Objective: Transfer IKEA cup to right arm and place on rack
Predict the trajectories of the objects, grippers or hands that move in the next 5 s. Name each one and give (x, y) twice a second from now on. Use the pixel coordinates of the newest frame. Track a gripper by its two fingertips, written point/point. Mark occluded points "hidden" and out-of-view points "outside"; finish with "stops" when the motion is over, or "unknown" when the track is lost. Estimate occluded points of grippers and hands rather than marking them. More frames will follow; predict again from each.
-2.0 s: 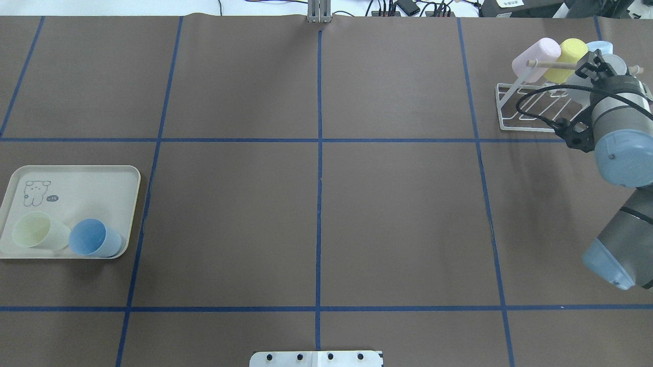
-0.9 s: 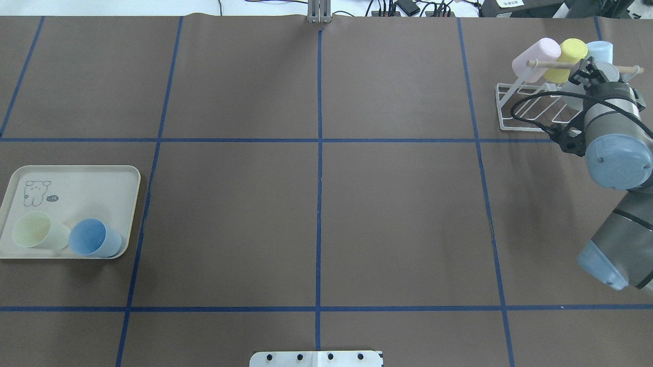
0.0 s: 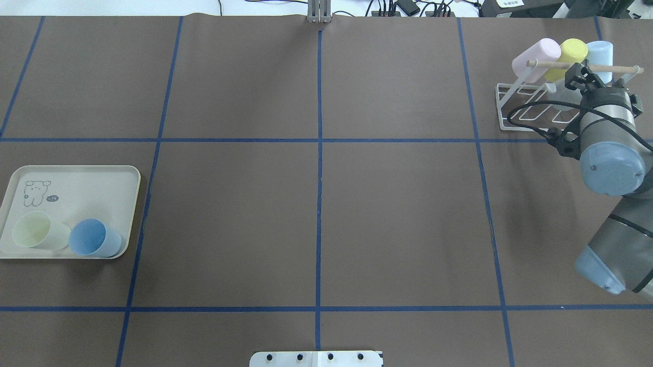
cream cup: (41, 231) (41, 231) (41, 231) (41, 231) (41, 231) (41, 231) (41, 231) (41, 231) (41, 230) (41, 214) (34, 176)
robot's left gripper: outside outside outside outside/(2, 129) outside outside/(12, 193) outside/(20, 212) outside/(31, 223) (17, 222)/(23, 223) (16, 214)/(16, 214) outside
robot's right gripper: (614, 80)/(583, 63) (611, 70)/(576, 49) (586, 76)/(568, 42) (529, 116)/(543, 74) (481, 137)/(508, 102) (451, 150)/(478, 121) (444, 168)/(470, 139) (444, 171)/(468, 140) (444, 171)/(468, 140) (439, 170)/(463, 139) (419, 166)/(441, 134)

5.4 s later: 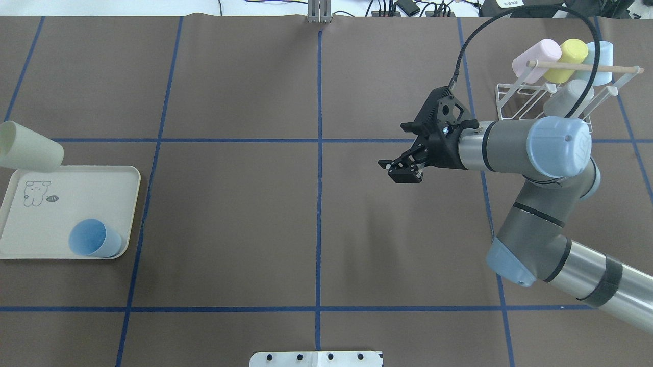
cream cup: (29, 148) (80, 106) (177, 106) (249, 127) (281, 147) (313, 167) (322, 173) (322, 176) (329, 173) (343, 158) (393, 129)
robot's left gripper: outside (54, 109)/(54, 109) (181, 123)/(181, 122) (239, 146)/(239, 145) (279, 174)/(280, 174) (294, 179)/(294, 178) (298, 183)/(298, 182) (295, 184)/(300, 179) (271, 175)/(295, 151) (206, 176)/(240, 162) (113, 170)/(154, 171)
robot's right gripper: (381, 163)/(401, 130) (348, 182)/(363, 145) (341, 195)/(354, 156) (333, 201)/(345, 160) (331, 203)/(342, 162) (324, 206)/(335, 164) (322, 206)/(333, 166) (320, 202)/(328, 171) (327, 199)/(335, 169) (348, 176)/(356, 147) (400, 150)/(404, 118)

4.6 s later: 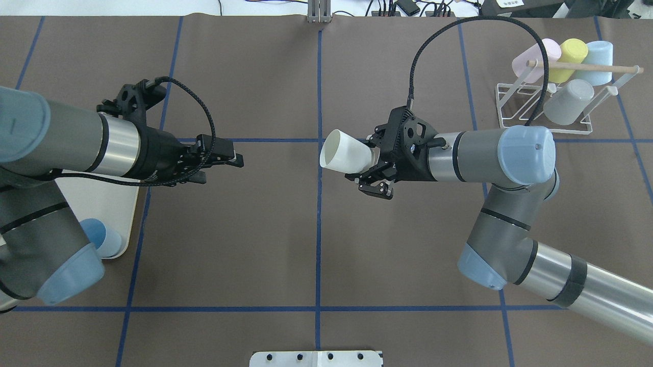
cream cup: (347, 153) (411, 119) (477, 81) (536, 61) (551, 64) (549, 69) (554, 71) (562, 74) (562, 76) (562, 79) (560, 82)
robot's left gripper: (185, 177)/(222, 168) (81, 162)/(122, 167) (15, 143)/(58, 154) stops
robot's right gripper: (357, 170)/(365, 141) (425, 137)/(427, 104) (525, 74)/(517, 39) (589, 51)/(567, 23) (591, 62)/(566, 39) (585, 64)/(560, 42) (584, 70)/(561, 50) (585, 75)/(562, 55) (585, 78)/(563, 58) (584, 82)/(561, 63) (582, 84)/(559, 65)

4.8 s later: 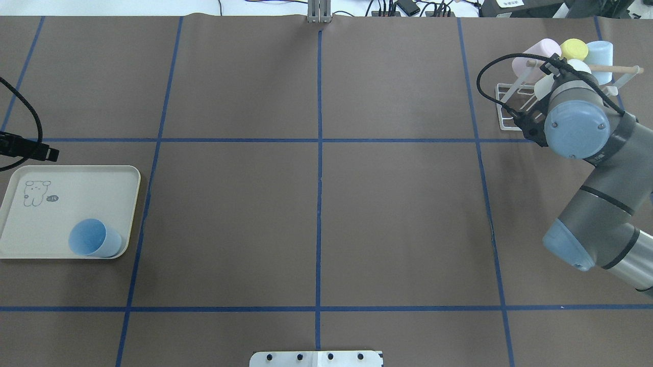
robot's left gripper: (13, 144)/(55, 154) (13, 144)/(55, 154) (13, 144)/(55, 154) (13, 144)/(55, 154) (12, 144)/(54, 155) (10, 145)/(53, 153) (3, 164)/(45, 166) (45, 210)/(85, 207) (51, 224)/(92, 221) (68, 235)/(93, 234) (73, 239)/(76, 239)
robot's right gripper: (583, 83)/(561, 64) (579, 86)/(556, 68) (574, 89)/(552, 71) (576, 90)/(550, 70) (561, 76)/(534, 53) (522, 83)/(505, 52) (469, 116)/(473, 77) (414, 136)/(436, 100) (399, 143)/(423, 108) stops

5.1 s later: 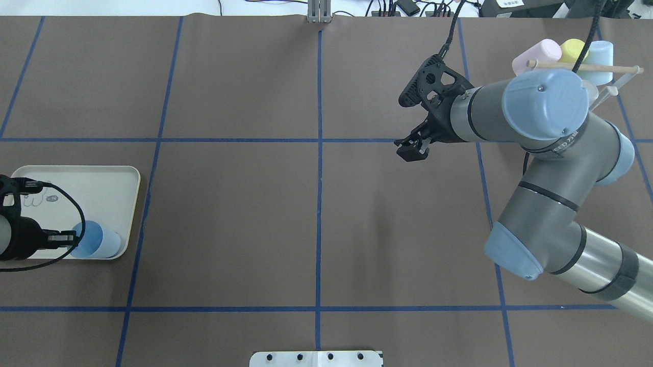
blue cup: (94, 240) (79, 225) (89, 196) (163, 160) (242, 173) (271, 176) (289, 185) (307, 194) (314, 191) (317, 185) (358, 159)
robot's left gripper: (71, 239)/(74, 239) (58, 228)/(59, 228) (66, 195)/(67, 195) (141, 161)/(142, 161) (219, 179)/(220, 178) (251, 184)/(251, 183) (277, 191)/(278, 190) (289, 200)/(290, 200) (291, 204)/(292, 203) (281, 200)/(292, 191) (212, 175)/(237, 155)
robot's right gripper: (398, 144)/(422, 109) (395, 147)/(418, 112) (369, 162)/(390, 126) (335, 192)/(353, 155) (324, 202)/(341, 163) (322, 208)/(336, 167) (318, 215)/(330, 174) (310, 221)/(322, 178) (310, 219)/(320, 182) (313, 213)/(322, 181) (345, 179)/(354, 149)

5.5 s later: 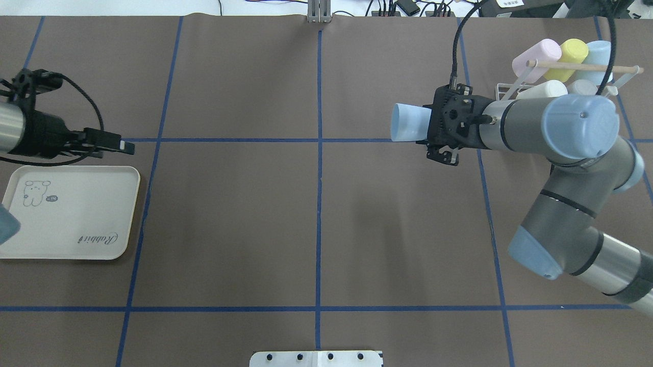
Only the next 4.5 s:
blue cup: (415, 123) (495, 111) (575, 98) (646, 86) (638, 83) (631, 85) (628, 88) (626, 88) (604, 104) (602, 103)
robot's left gripper: (102, 152)/(131, 149) outside/(10, 141) outside stops
robot's right gripper: (421, 140)/(427, 110) (553, 99)/(549, 66) outside/(652, 54) outside outside/(647, 53) outside/(637, 58) outside/(632, 62) outside/(629, 63) outside/(620, 57) (628, 68)/(602, 40)

